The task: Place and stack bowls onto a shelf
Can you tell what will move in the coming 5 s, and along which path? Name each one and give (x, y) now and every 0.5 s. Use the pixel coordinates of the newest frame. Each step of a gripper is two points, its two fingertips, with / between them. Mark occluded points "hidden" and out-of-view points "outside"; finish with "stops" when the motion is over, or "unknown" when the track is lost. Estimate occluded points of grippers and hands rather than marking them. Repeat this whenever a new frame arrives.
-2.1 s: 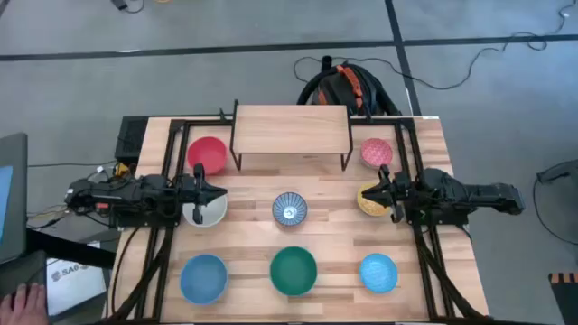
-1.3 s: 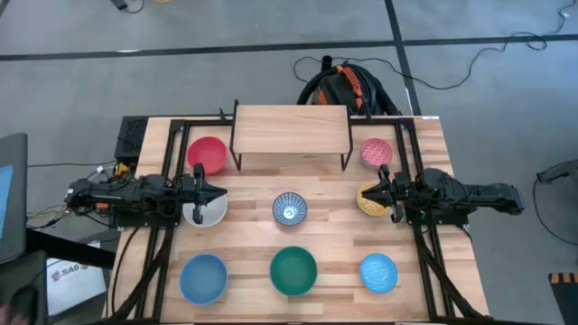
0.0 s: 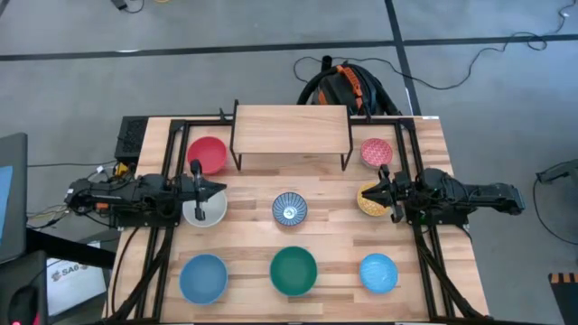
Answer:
pink patterned bowl: (376, 153) (376, 153) (376, 153) (376, 153) (376, 153) (376, 153) (374, 154) (378, 118) (344, 100) (324, 121) (323, 125)
robot's left gripper: (227, 186)/(227, 186) (223, 179)/(223, 179) (219, 164)/(220, 166) (211, 138)/(217, 143) (225, 139)/(231, 143) (226, 147)/(233, 151) (225, 145)/(232, 149) (226, 145)/(232, 150) (226, 145)/(232, 150) (222, 154)/(229, 158) (222, 155)/(228, 160)
robot's right gripper: (362, 196)/(361, 193) (364, 195)/(363, 192) (365, 164)/(365, 164) (361, 155)/(363, 155) (384, 150)/(391, 151) (389, 156)/(396, 158) (388, 159)/(389, 159) (393, 124)/(394, 125) (351, 104)/(352, 104) (338, 121)/(339, 121) (337, 121)/(342, 120)

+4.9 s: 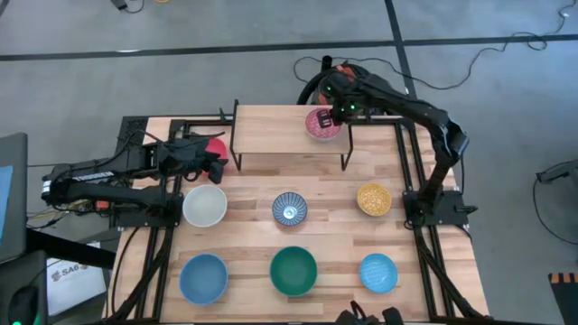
yellow patterned bowl: (374, 199) (374, 199) (374, 199) (374, 199) (372, 200) (360, 200) (338, 198) (328, 196) (326, 181) (323, 158) (322, 143)
robot's left gripper: (222, 155)/(228, 160) (222, 157)/(229, 161) (233, 170)/(239, 174) (241, 177)/(248, 182) (241, 179)/(248, 184) (263, 189)/(269, 194) (297, 179)/(303, 186) (312, 183)/(317, 190) (314, 182)/(317, 185) (309, 163)/(313, 168) (288, 138)/(293, 144)
robot's right gripper: (336, 122)/(341, 121) (358, 116)/(363, 115) (382, 165)/(387, 163) (383, 192)/(391, 187) (381, 193)/(384, 192) (369, 191)/(370, 190) (347, 187)/(348, 186) (341, 185)/(343, 185) (339, 179)/(340, 178) (336, 159)/(337, 158) (340, 112)/(341, 112)

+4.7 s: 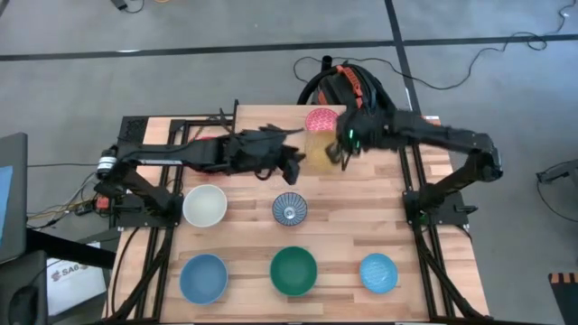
yellow patterned bowl: (322, 149) (322, 140) (323, 130) (323, 123) stops
robot's left gripper: (299, 146)/(304, 151) (285, 141)/(291, 147) (282, 141)/(288, 147) (282, 138)/(288, 144) (278, 139)/(284, 145) (278, 139)/(284, 144) (278, 139)/(284, 144) (280, 156)/(286, 161) (296, 183)/(301, 189) (290, 201)/(294, 208) (288, 211)/(292, 218)
robot's right gripper: (338, 133)/(339, 133) (336, 114)/(338, 113) (333, 116)/(337, 114) (325, 100)/(332, 97) (324, 105)/(329, 103) (329, 106)/(335, 104) (333, 107)/(338, 104) (351, 147)/(355, 142) (379, 226)/(381, 220) (381, 258)/(385, 249) (382, 264)/(383, 262)

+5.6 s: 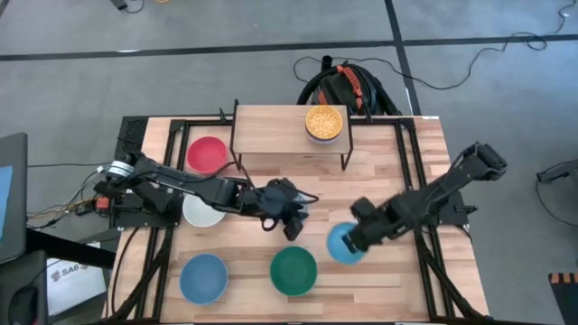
light blue patterned bowl: (347, 243) (335, 204) (336, 185) (334, 182) (333, 178) (331, 176) (326, 167) (318, 121) (318, 115) (317, 119) (321, 120)
robot's left gripper: (305, 207)/(309, 214) (312, 191)/(317, 196) (312, 178)/(318, 183) (314, 164)/(320, 169) (318, 165)/(321, 168) (320, 164)/(321, 166) (318, 153)/(318, 153) (305, 105)/(305, 106) (308, 109)/(308, 109) stops
robot's right gripper: (357, 231)/(359, 230) (349, 191)/(351, 190) (352, 174)/(354, 174) (344, 167)/(345, 166) (345, 167)/(346, 165) (337, 167)/(339, 164) (336, 161)/(336, 160) (357, 137)/(360, 135) (361, 134)/(365, 132) (354, 130)/(357, 128) (344, 121)/(347, 119)

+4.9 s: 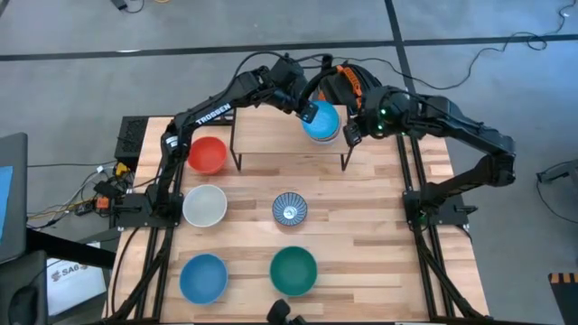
robot's left gripper: (305, 107)/(311, 111) (297, 111)/(303, 115) (296, 121)/(301, 126) (297, 125)/(303, 130) (294, 133)/(300, 138) (295, 114)/(302, 119) (295, 120)/(301, 124) (297, 118)/(304, 123) stops

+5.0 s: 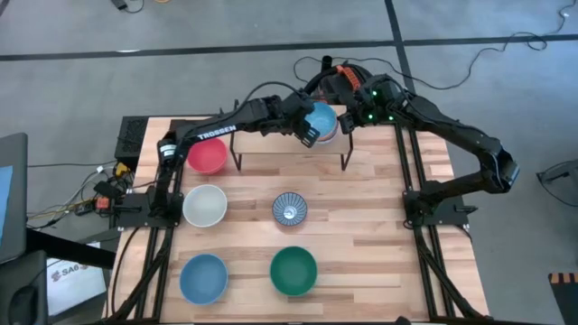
robot's left gripper: (300, 122)/(306, 127) (300, 122)/(306, 127) (297, 114)/(303, 119) (295, 116)/(301, 121) (294, 122)/(300, 127) (290, 141)/(295, 147) (304, 138)/(309, 143) (300, 144)/(305, 149) (303, 115)/(309, 120) (299, 115)/(305, 120) (298, 109)/(304, 114)
robot's right gripper: (336, 118)/(339, 117) (335, 122)/(338, 121) (339, 114)/(342, 113) (335, 119)/(337, 117) (349, 113)/(351, 112) (367, 126)/(369, 125) (372, 129)/(374, 128) (358, 129)/(359, 127) (338, 130)/(339, 127) (332, 133)/(333, 131) (336, 130)/(338, 128)

